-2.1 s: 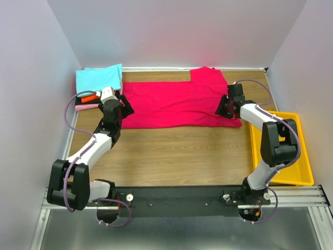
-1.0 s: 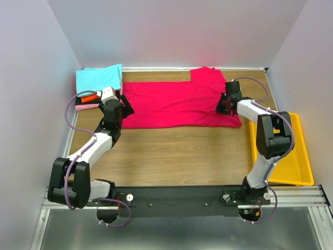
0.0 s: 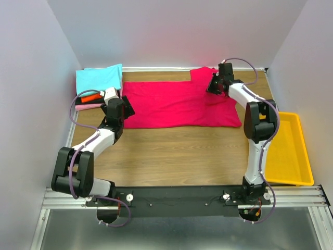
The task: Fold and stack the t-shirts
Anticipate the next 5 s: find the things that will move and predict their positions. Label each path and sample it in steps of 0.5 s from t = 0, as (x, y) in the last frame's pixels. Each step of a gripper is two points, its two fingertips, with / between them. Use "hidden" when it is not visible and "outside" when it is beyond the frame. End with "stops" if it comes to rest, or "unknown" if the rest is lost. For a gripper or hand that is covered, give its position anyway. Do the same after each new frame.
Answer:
crimson t-shirt: (182, 103) (182, 103) (182, 103) (182, 103) (182, 103) (182, 103) (181, 103) (182, 103) (187, 108) (190, 113) (191, 118)
robot's left gripper: (116, 111)/(130, 105) (116, 112)/(130, 106) (117, 111)/(130, 105) (123, 112)/(137, 107) (127, 111)/(139, 106) (138, 109)/(151, 106) (141, 118)/(154, 115) (145, 121)/(157, 118) (151, 128)/(163, 125) (156, 134)/(168, 130) (158, 142)/(170, 138)
robot's right gripper: (206, 90)/(206, 90) (200, 88)/(200, 88) (195, 88)/(206, 91) (210, 109)/(223, 113) (218, 116)/(232, 120) (206, 110)/(220, 113) (198, 113)/(211, 116) (200, 115)/(213, 119) (204, 122)/(217, 127) (207, 129)/(220, 134) (211, 137)/(225, 142)

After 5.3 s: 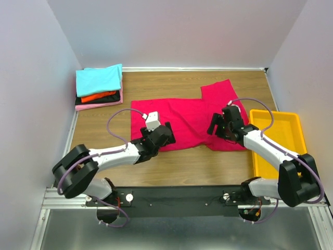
crimson t-shirt: (192, 121) (192, 121) (192, 121) (192, 121) (191, 122) (190, 126) (189, 131) stops
robot's left gripper: (156, 137)/(172, 134) (156, 121)/(174, 118) (157, 125)/(174, 124) (165, 135)/(180, 136) (163, 140)/(177, 138) (156, 145)/(169, 141) (154, 149)/(168, 143) (139, 119)/(155, 113) (124, 101)/(140, 96) stops
robot's right gripper: (208, 131)/(222, 135) (203, 120)/(220, 124) (201, 120)/(217, 124) (198, 129)/(213, 132) (199, 135)/(214, 138) (195, 138)/(209, 141) (199, 144)/(214, 149) (197, 117)/(213, 122) (213, 86)/(228, 91) (219, 85)/(230, 89) (222, 85)/(229, 88)

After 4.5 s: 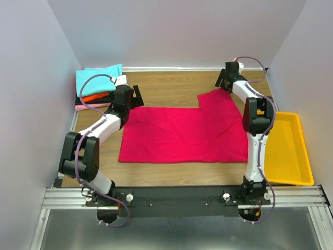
robot's left gripper: (123, 101)/(139, 97) (123, 101)/(139, 97) (120, 105)/(135, 101) (119, 107)/(132, 104) (122, 105)/(131, 103) (125, 106)/(129, 106) (127, 108)/(127, 108) (124, 103)/(124, 103) (125, 105)/(125, 105) (123, 109)/(123, 109) (120, 114)/(120, 114)
robot's right gripper: (219, 85)/(231, 89) (222, 85)/(229, 88) (226, 87)/(226, 87) (227, 88)/(227, 88) (228, 83)/(228, 83) (228, 83)/(228, 83) (228, 83)/(228, 83) (229, 81)/(229, 81) (232, 86)/(232, 86) (240, 99)/(240, 99) (246, 112)/(246, 112)

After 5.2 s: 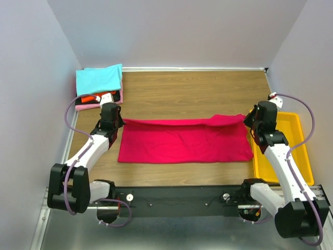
robot's left gripper: (118, 118)/(118, 118) (117, 119)/(117, 119) (117, 122)/(117, 122) (108, 122)/(116, 117) (119, 119)/(128, 115) (120, 116)/(130, 113) stops
robot's right gripper: (248, 116)/(248, 116) (250, 123)/(250, 123) (258, 123)/(258, 123) (253, 117)/(264, 125) (226, 121)/(235, 125) (217, 123)/(225, 126) (213, 123)/(220, 126) (214, 124)/(218, 125) (215, 125)/(219, 126) (216, 128)/(216, 128) (217, 125)/(217, 125)

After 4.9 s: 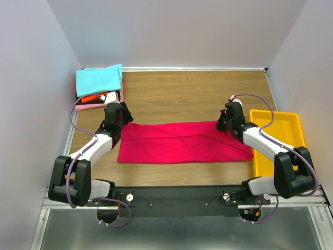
robot's right gripper: (217, 125)/(217, 125) (218, 133)/(218, 133) (217, 125)/(220, 126) (215, 127)/(219, 128) (214, 126)/(219, 127) (215, 126)/(217, 127) (216, 125)/(216, 125) (219, 131)/(219, 131) (216, 137)/(216, 137) (211, 142)/(211, 142) (205, 151)/(209, 152)

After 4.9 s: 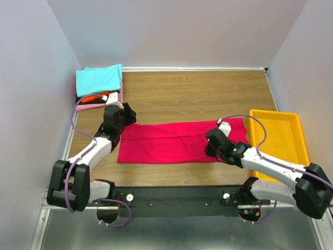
crimson t-shirt: (186, 142) (186, 142) (186, 142) (186, 142) (186, 142) (186, 142) (186, 142) (186, 142) (186, 138) (187, 132) (195, 130)
robot's left gripper: (126, 115)/(135, 112) (126, 114)/(136, 112) (127, 114)/(136, 112) (127, 115)/(136, 113) (126, 115)/(136, 113) (126, 115)/(136, 113) (133, 116)/(142, 114) (147, 120)/(156, 120) (149, 126)/(158, 126) (154, 133)/(163, 131) (172, 147)/(181, 146)
robot's right gripper: (205, 149)/(209, 150) (210, 138)/(217, 140) (224, 126)/(231, 128) (220, 132)/(227, 134) (220, 139)/(227, 142) (220, 144)/(226, 146) (220, 136)/(228, 140) (217, 129)/(228, 134) (214, 117)/(224, 122) (202, 96)/(212, 99) (189, 86)/(198, 88)

